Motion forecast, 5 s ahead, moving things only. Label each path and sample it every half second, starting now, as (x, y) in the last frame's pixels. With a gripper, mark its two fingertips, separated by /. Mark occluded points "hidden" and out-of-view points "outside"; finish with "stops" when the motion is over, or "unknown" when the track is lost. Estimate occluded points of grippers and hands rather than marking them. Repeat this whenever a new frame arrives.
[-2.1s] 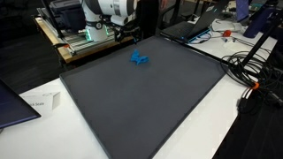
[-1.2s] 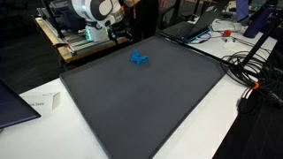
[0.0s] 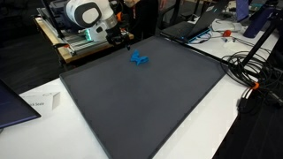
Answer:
gripper: (118, 49)/(129, 49) (118, 48)/(127, 50) (127, 45)/(135, 44) (130, 52)/(138, 53) (132, 53)/(139, 56) (135, 50)/(142, 53) (138, 43)/(144, 47) (141, 29)/(149, 34) (146, 29)/(154, 35) (148, 32)/(154, 40) (150, 35)/(155, 42)

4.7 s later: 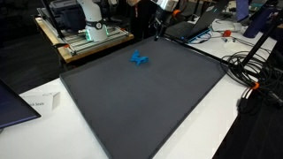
gripper: (149, 33)/(155, 41) (151, 37)/(155, 44) (154, 39)/(156, 48) (152, 41)/(152, 53) (145, 45)/(148, 57) (136, 47)/(144, 58) (129, 50)/(142, 57) (127, 49)/(141, 52) (119, 47)/(133, 46) (117, 54)/(131, 50) (116, 60)/(128, 54)

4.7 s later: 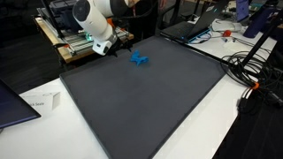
gripper: (117, 56)/(129, 51) (117, 61)/(128, 54) (117, 58)/(128, 50) (125, 55)/(136, 48) (129, 54)/(141, 49) (127, 55)/(139, 53) (123, 51)/(135, 50) (120, 42)/(132, 43) (127, 29)/(140, 30) (134, 27)/(149, 28) (135, 18)/(152, 19)

